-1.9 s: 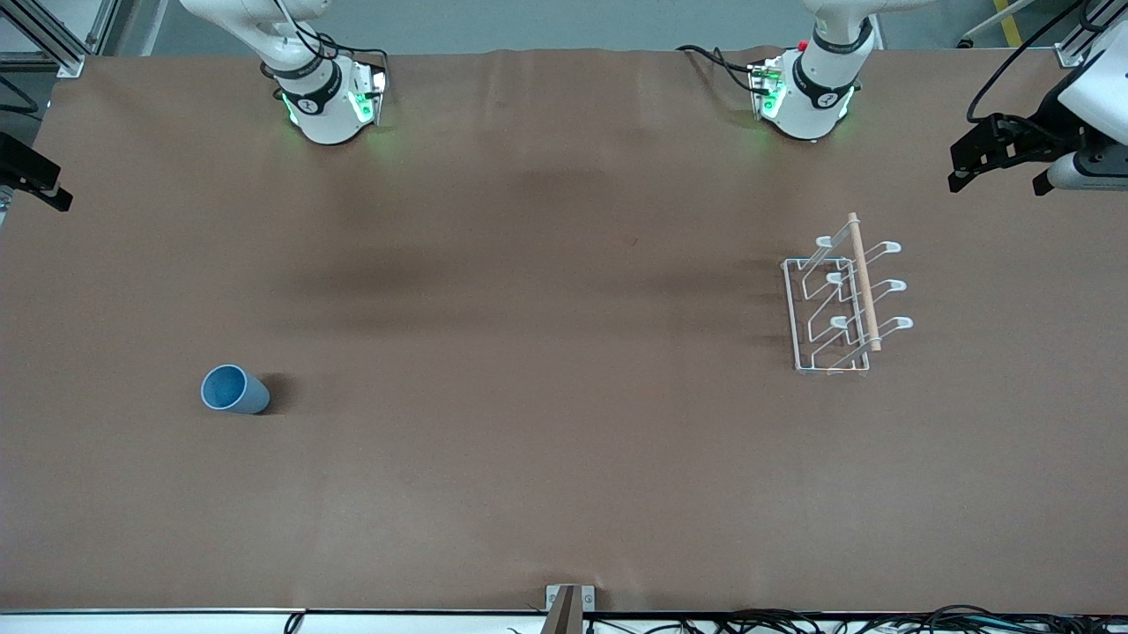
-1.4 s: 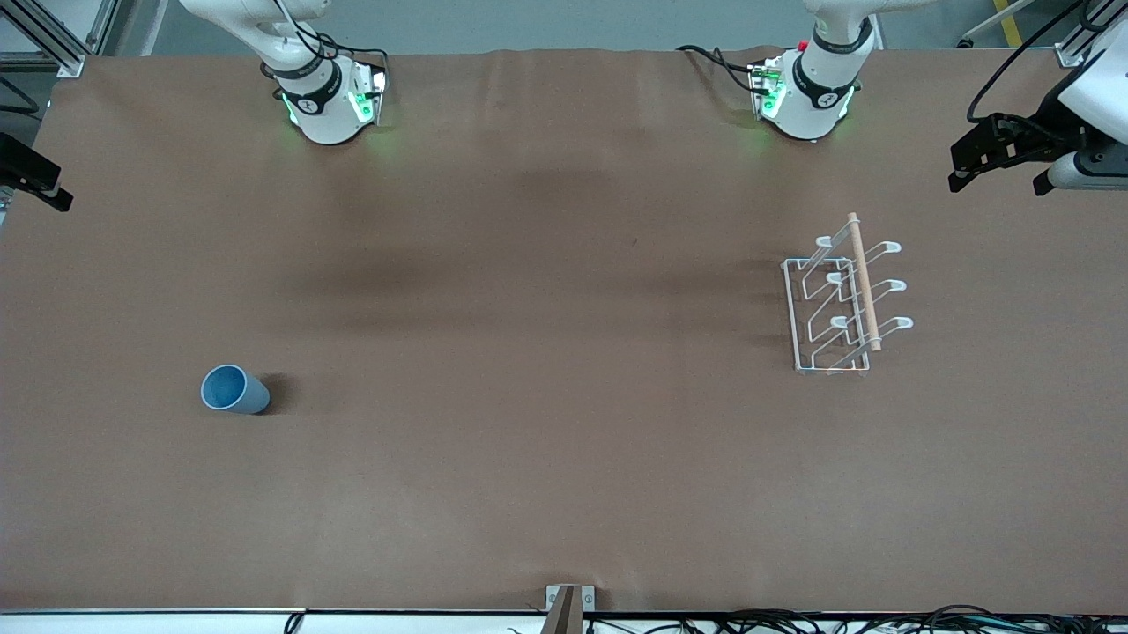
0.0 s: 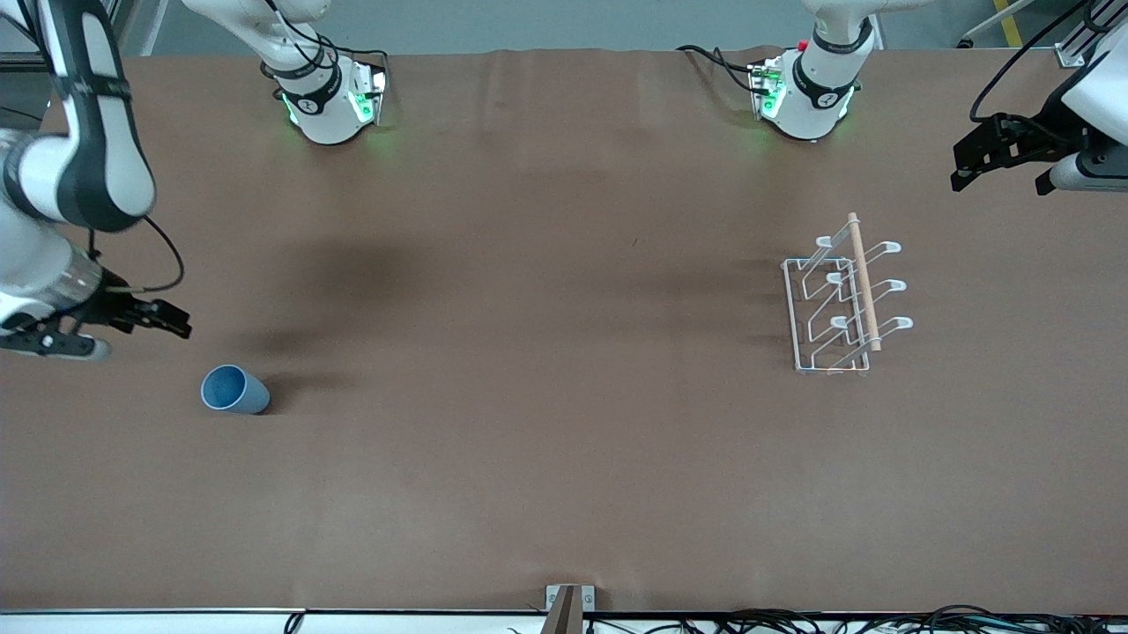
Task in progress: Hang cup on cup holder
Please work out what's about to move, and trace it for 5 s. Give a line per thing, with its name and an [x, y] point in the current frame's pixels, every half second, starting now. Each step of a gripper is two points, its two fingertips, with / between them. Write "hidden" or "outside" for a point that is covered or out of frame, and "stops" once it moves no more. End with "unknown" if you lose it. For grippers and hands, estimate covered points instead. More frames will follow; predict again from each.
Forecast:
blue cup: [234, 389] [234, 389] [234, 389] [233, 376] [234, 362] [291, 323] [348, 284] [404, 262] [446, 262] [464, 269] [474, 275]
robot's left gripper: [957, 185]/[1035, 188] [958, 186]/[1037, 188] [958, 186]/[1036, 189] [957, 187]/[1036, 190] [954, 188]/[1031, 192] [953, 188]/[1029, 192] [861, 198]/[931, 216] [724, 210]/[789, 244] [623, 244]/[681, 285] [556, 239]/[611, 287] [493, 250]/[542, 299]
robot's right gripper: [128, 326]/[181, 331] [165, 370]/[213, 375] [183, 383]/[219, 387] [212, 387]/[214, 388] [209, 358]/[211, 358] [278, 296]/[280, 295] [340, 270]/[340, 270] [407, 267]/[407, 267] [448, 259]/[448, 259] [464, 271]/[464, 271] [470, 273]/[469, 273]

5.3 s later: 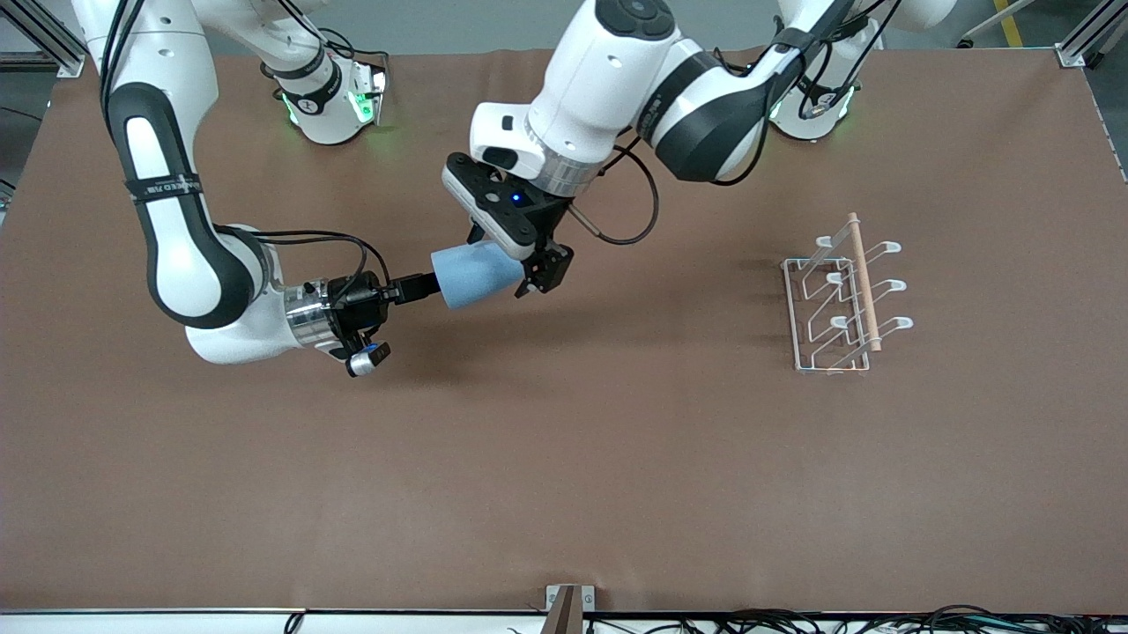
blue cup: [478, 275] [478, 275] [480, 279] [484, 284] [591, 299] [699, 313] [806, 303] [843, 303] stops
robot's left gripper: [473, 244]/[518, 293] [464, 245]/[501, 294] [463, 257]/[493, 303] [475, 265]/[500, 306] [550, 277]/[577, 315] [693, 287]/[724, 325] [801, 283]/[831, 322] [841, 284]/[863, 325] stops
robot's right gripper: [473, 272]/[472, 272] [473, 272]/[473, 272] [473, 274]/[473, 274] [472, 275]/[471, 276] [418, 295]/[422, 298] [299, 316]/[323, 317] [157, 317]/[201, 315] [36, 316]/[95, 316] outside/[19, 301] outside outside/[22, 205]

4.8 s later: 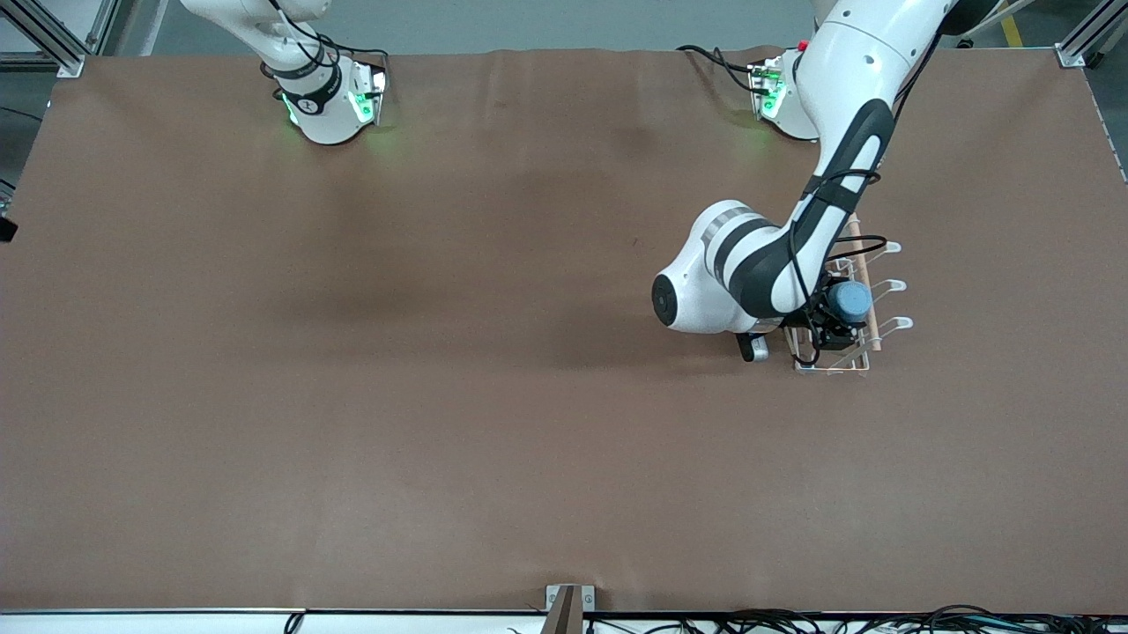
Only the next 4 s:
blue cup: [844, 305] [846, 308] [838, 316] [830, 324] [825, 328] hidden [825, 328] stops
robot's left gripper: [848, 284]/[864, 324] [851, 288]/[869, 327] [848, 293]/[867, 330] [844, 294]/[870, 337] [816, 300]/[864, 332] [838, 299]/[908, 309] [891, 295]/[971, 297] [936, 253]/[1019, 253] [973, 202]/[1052, 197]
robot's right gripper: outside/[8, 237] outside/[49, 186] outside/[61, 188] outside/[61, 204] outside/[62, 207] stops

